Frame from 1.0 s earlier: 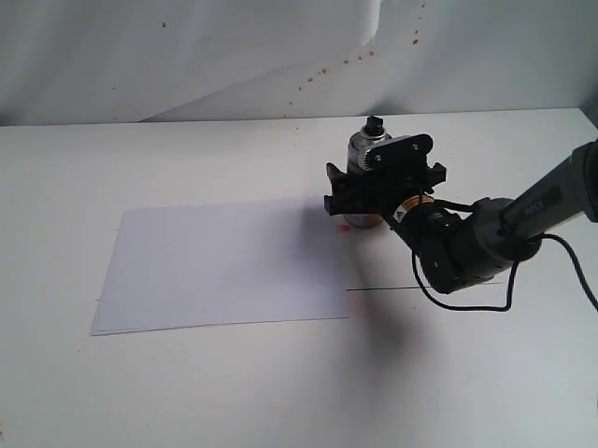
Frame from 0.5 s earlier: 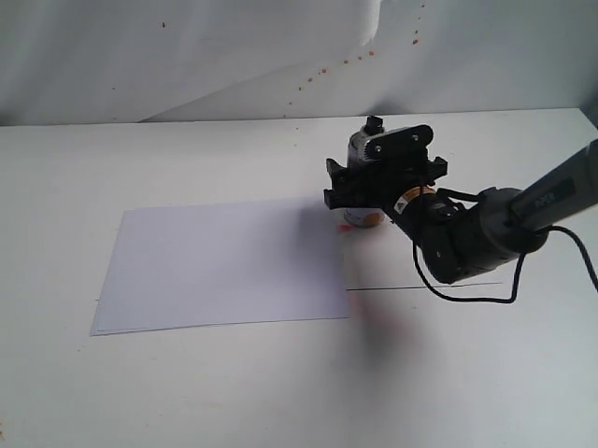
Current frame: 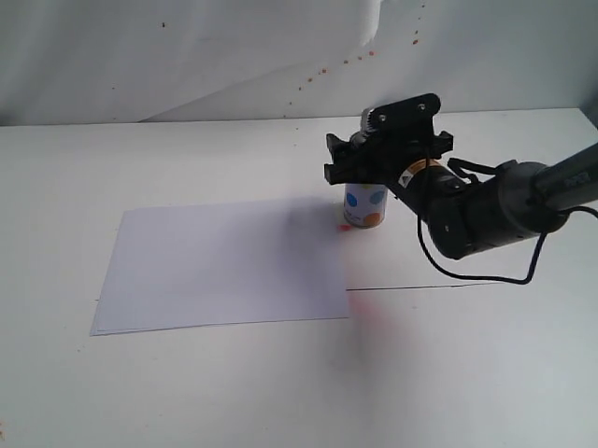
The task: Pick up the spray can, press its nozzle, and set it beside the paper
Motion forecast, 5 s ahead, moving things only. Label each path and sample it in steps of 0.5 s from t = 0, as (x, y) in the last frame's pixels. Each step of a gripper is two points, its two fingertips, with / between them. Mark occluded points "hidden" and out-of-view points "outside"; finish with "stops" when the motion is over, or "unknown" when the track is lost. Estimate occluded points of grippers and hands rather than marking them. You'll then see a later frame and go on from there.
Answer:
black robot gripper: (331, 138)/(442, 136) (336, 81)/(465, 76) outside outside outside outside outside outside outside outside outside

